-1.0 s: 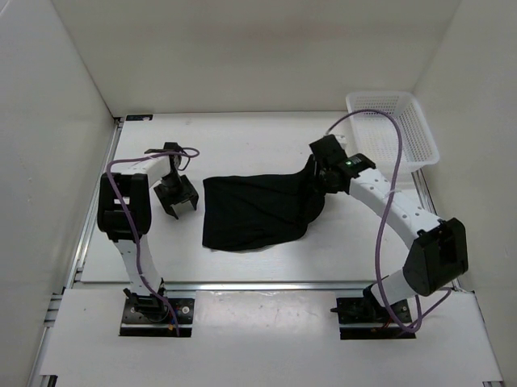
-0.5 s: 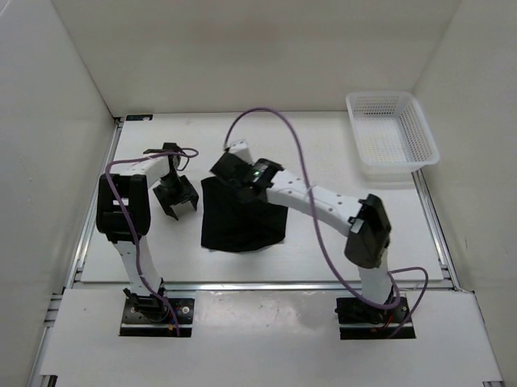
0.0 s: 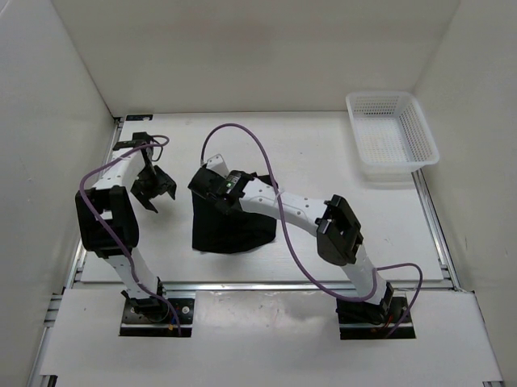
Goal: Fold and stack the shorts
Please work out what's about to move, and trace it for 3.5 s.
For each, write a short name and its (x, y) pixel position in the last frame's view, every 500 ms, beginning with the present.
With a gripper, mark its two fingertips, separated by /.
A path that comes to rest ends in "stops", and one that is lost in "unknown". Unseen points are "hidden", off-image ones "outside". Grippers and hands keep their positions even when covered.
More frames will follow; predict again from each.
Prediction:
robot's left gripper: (157, 211)/(173, 199) (152, 212)/(167, 199) (172, 191)/(190, 185) (208, 184)/(230, 185) (215, 189)/(215, 189) (187, 180)/(187, 180) (175, 178)/(179, 177) (142, 194)/(167, 179)
robot's right gripper: (235, 203)/(237, 202) (200, 211)/(224, 196) (275, 198)/(286, 196) (288, 207)/(306, 206) (292, 203)/(311, 203) (294, 205)/(313, 204) (292, 209)/(317, 208) (315, 193)/(344, 197)

